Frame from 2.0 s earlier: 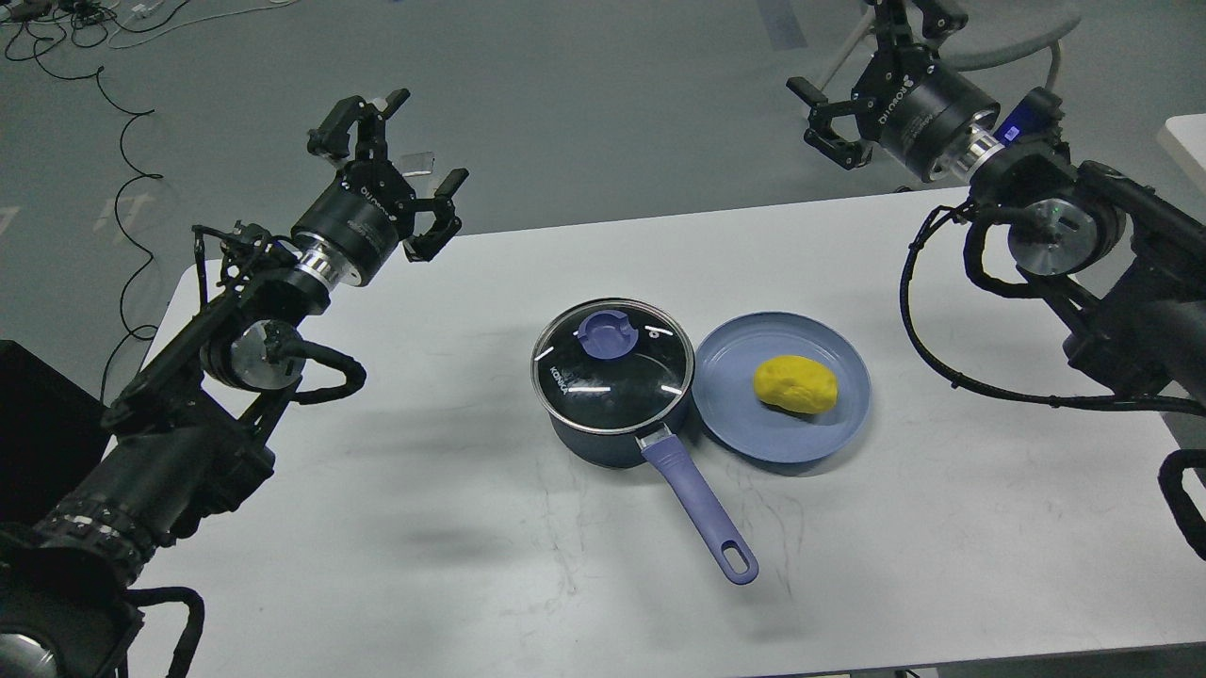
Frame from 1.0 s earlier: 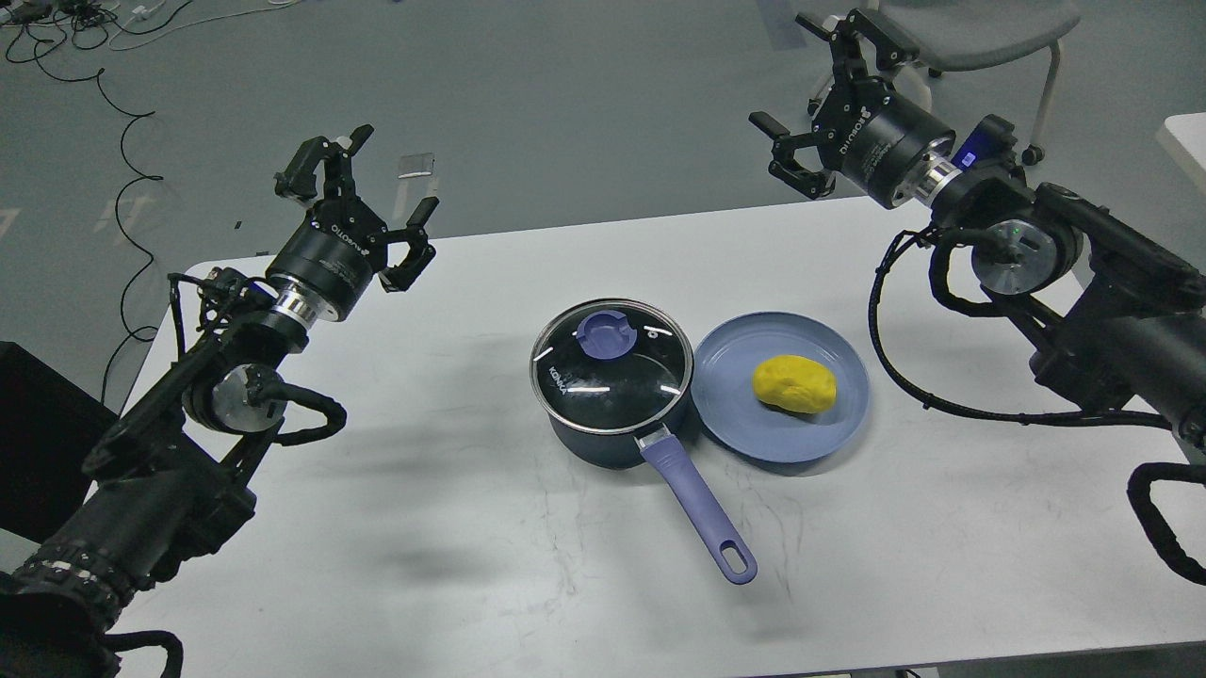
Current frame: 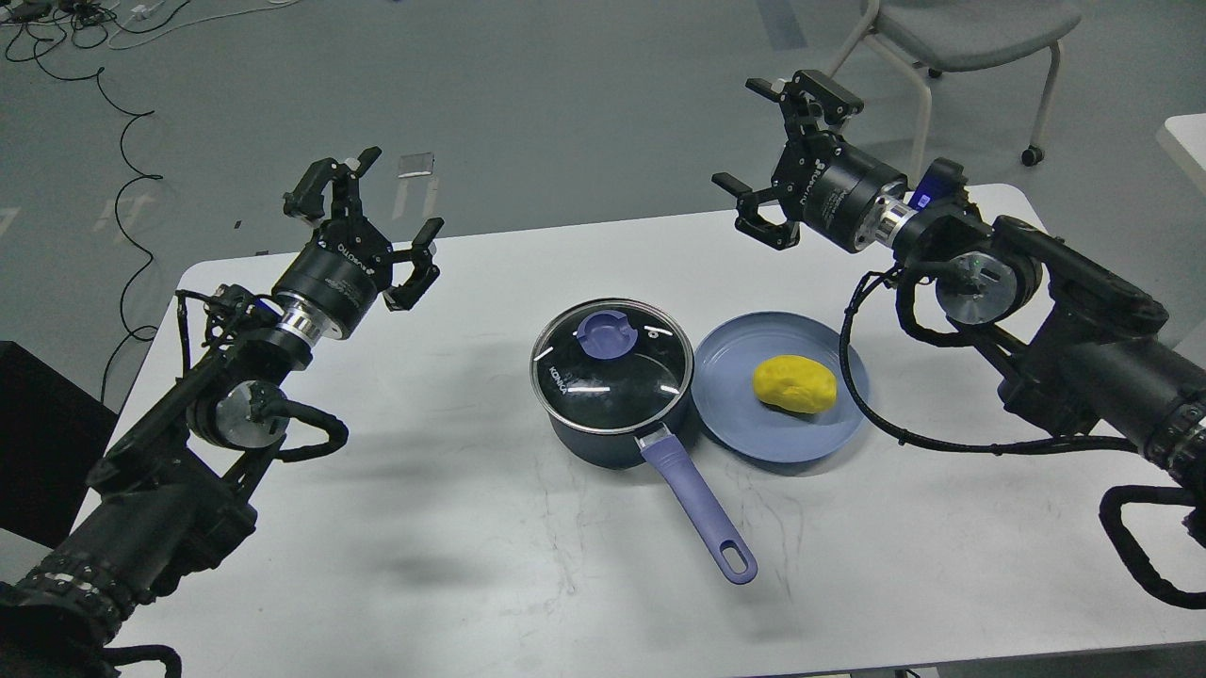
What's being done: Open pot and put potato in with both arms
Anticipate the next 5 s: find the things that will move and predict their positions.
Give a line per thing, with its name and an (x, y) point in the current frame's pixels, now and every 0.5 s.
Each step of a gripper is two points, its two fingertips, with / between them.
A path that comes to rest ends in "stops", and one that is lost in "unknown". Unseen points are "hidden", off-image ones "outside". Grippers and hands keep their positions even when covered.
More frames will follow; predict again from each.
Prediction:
robot's left gripper: (374, 148)/(435, 211) (350, 123)/(413, 189) (394, 90)/(403, 144) (570, 244)/(520, 213) (626, 347)/(579, 288) (666, 354)/(621, 292) (664, 360)/(619, 301) (654, 364)/(609, 307) (653, 368)/(609, 311) (646, 354)/(612, 313) (643, 347)/(624, 324)
robot's right gripper: (745, 83)/(712, 170) (750, 89)/(717, 175) (796, 87)/(761, 172) (855, 84)/(816, 168) (860, 89)/(821, 172) (862, 88)/(823, 171) (862, 90)/(823, 173) (866, 91)/(827, 174) (869, 92)/(831, 175) (873, 100)/(835, 181) (876, 101)/(838, 182)

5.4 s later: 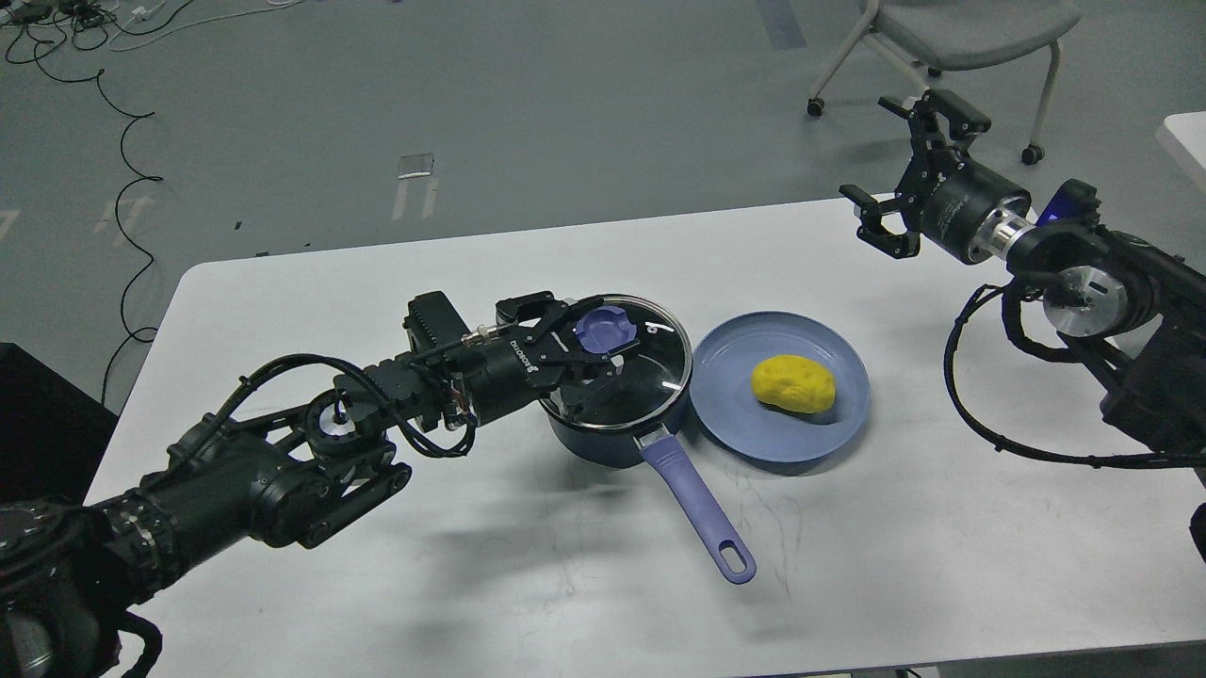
glass lid with blue knob: (612, 362) (552, 335) (470, 301) (423, 332) (419, 383) (414, 422) stops
robot's left gripper: (641, 343)/(624, 322) (619, 331)/(602, 308) (476, 270)/(455, 254) (419, 358)/(398, 347) (422, 391)/(393, 378) (433, 400)/(387, 381) (389, 304)/(334, 299) (280, 3)/(280, 71) outside/(305, 83) (274, 39)/(302, 120) (277, 49)/(304, 129)
robot's right gripper: (879, 101)/(840, 182) (876, 102)/(838, 183) (875, 102)/(837, 183) (869, 102)/(832, 184) (873, 103)/(836, 185) (874, 104)/(837, 185) (869, 99)/(833, 181) (786, 95)/(803, 169) (792, 314)/(844, 286) (792, 376)/(830, 325) (790, 417)/(823, 369)

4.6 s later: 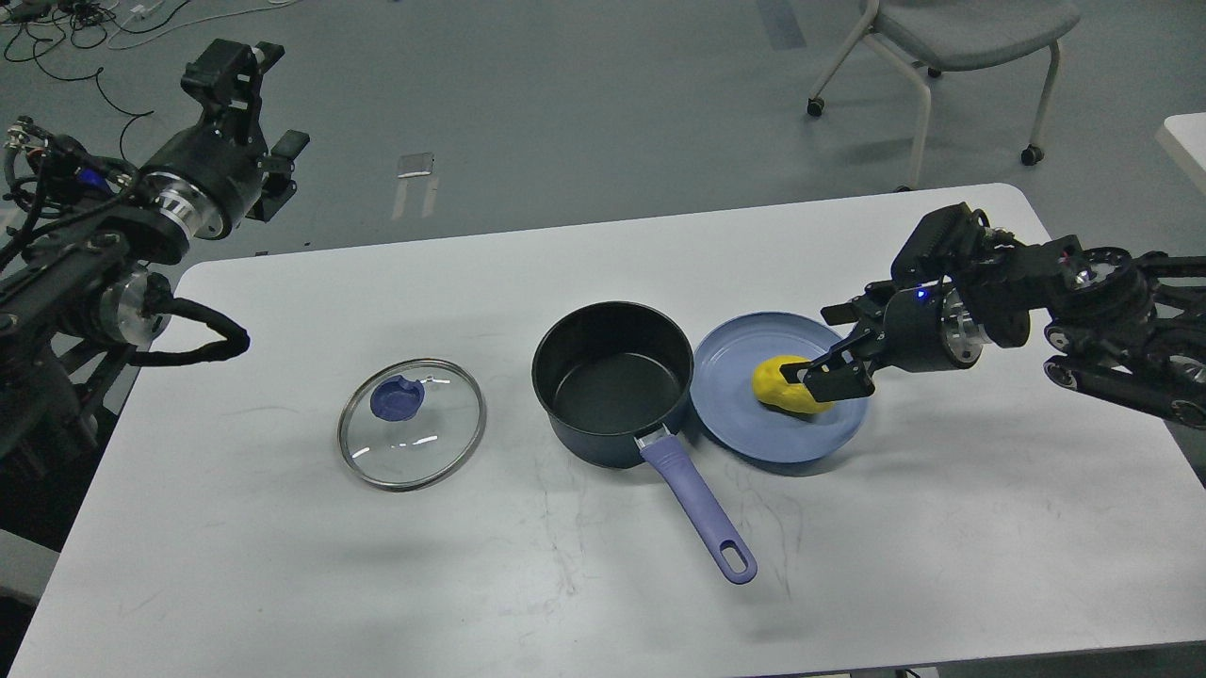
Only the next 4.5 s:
yellow potato: (795, 384) (793, 384) (788, 389) (784, 367) (705, 290) (610, 340) (619, 369) (607, 373) (596, 385) (597, 386)
robot's left gripper: (275, 46)/(303, 127) (277, 49)/(303, 129) (269, 46)/(297, 126) (273, 49)/(299, 128) (271, 47)/(298, 126) (255, 46)/(282, 126) (255, 45)/(283, 125) (243, 44)/(273, 124) (245, 66)/(281, 145) (307, 115)/(347, 189)
robot's right gripper: (784, 384)/(821, 333) (786, 415)/(819, 366) (753, 416)/(780, 375) (759, 388)/(773, 368) (678, 292)/(695, 273) (571, 351)/(587, 329) (590, 395)/(628, 344) (533, 282)/(588, 259) outside/(721, 31) outside/(804, 91)

